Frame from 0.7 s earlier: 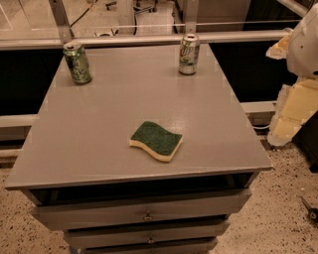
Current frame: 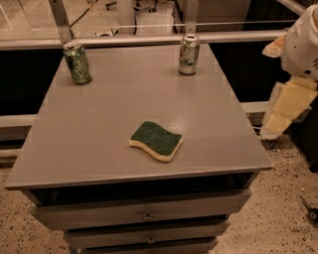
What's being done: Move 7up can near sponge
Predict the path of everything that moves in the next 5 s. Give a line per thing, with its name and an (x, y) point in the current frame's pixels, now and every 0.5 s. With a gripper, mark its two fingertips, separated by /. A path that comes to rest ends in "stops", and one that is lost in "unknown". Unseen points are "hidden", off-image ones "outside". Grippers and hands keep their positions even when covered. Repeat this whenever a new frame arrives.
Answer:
silver 7up can: (189, 55) (189, 55) (189, 55) (189, 55) (189, 55) (189, 54) (189, 53) (192, 51) (193, 63) (189, 80) (181, 93)
robot gripper: (266, 135)/(264, 52) (236, 108)/(246, 42) (214, 89)/(234, 38) (198, 77)/(224, 38) (186, 70)/(211, 40) (179, 65)/(199, 41) (180, 59)/(194, 42) (183, 55)/(192, 41) (184, 68)/(193, 52) (182, 87)/(190, 68) (174, 101)/(183, 81)

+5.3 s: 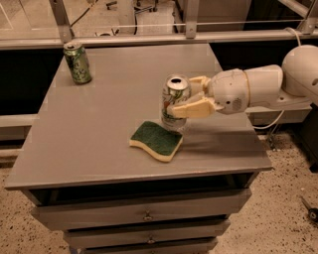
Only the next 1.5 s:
silver 7up can: (175, 102) (173, 110) (175, 115) (175, 114)
green and yellow sponge: (156, 141) (154, 143) (151, 146) (151, 146)
robot gripper: (168, 111)/(178, 88) (167, 124)/(174, 93) (170, 138)/(173, 91) (178, 142)/(182, 84)

